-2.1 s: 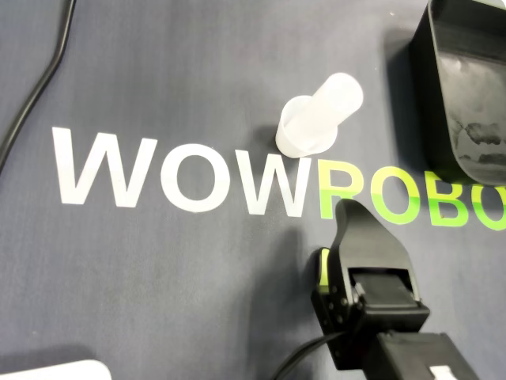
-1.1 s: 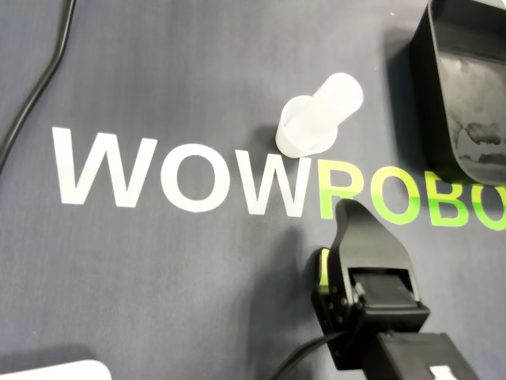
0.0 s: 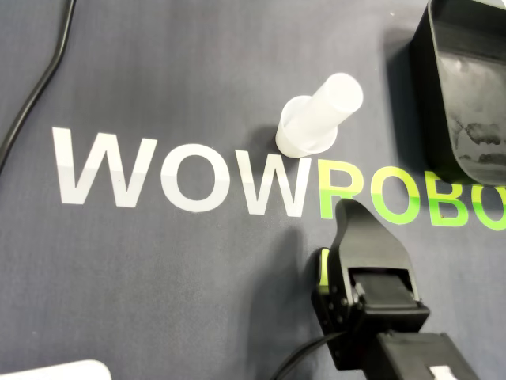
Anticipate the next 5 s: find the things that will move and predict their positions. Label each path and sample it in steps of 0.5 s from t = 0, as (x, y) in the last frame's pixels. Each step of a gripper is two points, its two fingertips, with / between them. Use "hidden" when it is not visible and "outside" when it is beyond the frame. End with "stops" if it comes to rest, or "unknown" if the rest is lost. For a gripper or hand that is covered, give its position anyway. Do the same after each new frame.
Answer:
gripper: (318, 226)/(312, 253) (318, 226)/(312, 253) (319, 226)/(312, 253) (319, 226)/(312, 253) (319, 225)/(313, 252) (331, 194)/(322, 223) (348, 157)/(349, 185) (365, 82)/(400, 95) (338, 75)/(377, 80) (315, 87)/(352, 91) (309, 72)/(345, 76)

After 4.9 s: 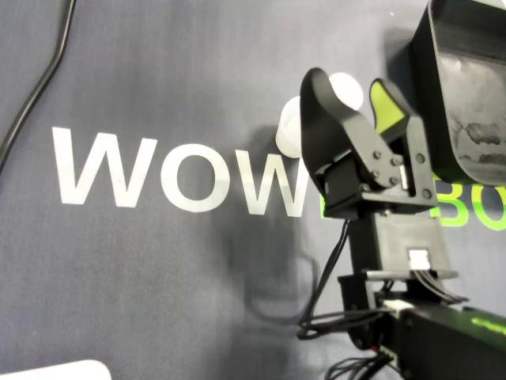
white plastic tube: (323, 112) (323, 112) (323, 112) (323, 112) (324, 112) (327, 111) (331, 107) (376, 81) (483, 23) hidden hidden
gripper: (312, 74)/(348, 78) (297, 71)/(330, 74) (282, 74)/(316, 76) (285, 78)/(319, 80) (293, 83)/(311, 84) (297, 85)/(303, 86) (295, 82)/(300, 83) (331, 51)/(337, 52) outside outside outside

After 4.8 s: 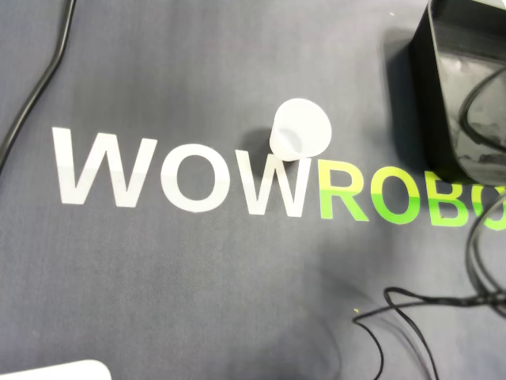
white plastic tube: hidden hidden hidden hidden hidden hidden hidden (399, 51) (355, 61) (336, 74) (325, 87)
gripper: outside outside outside outside outside outside outside (355, 13)/(362, 15) (321, 21)/(328, 22) (296, 42)/(302, 42) (293, 59)/(300, 59)

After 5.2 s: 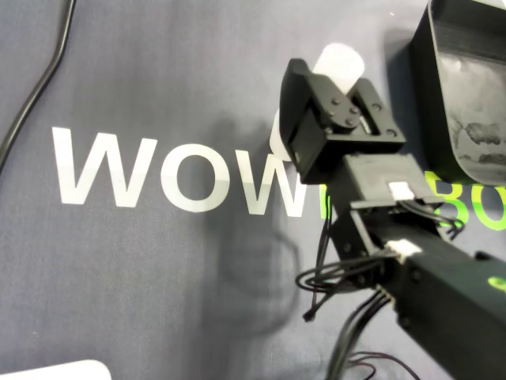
white plastic tube: (322, 93) (314, 113) stops
gripper: (290, 68)/(296, 68) (279, 61)/(306, 62) outside (389, 87)/(384, 118) (340, 185)/(337, 213) (322, 222)/(320, 252) stops

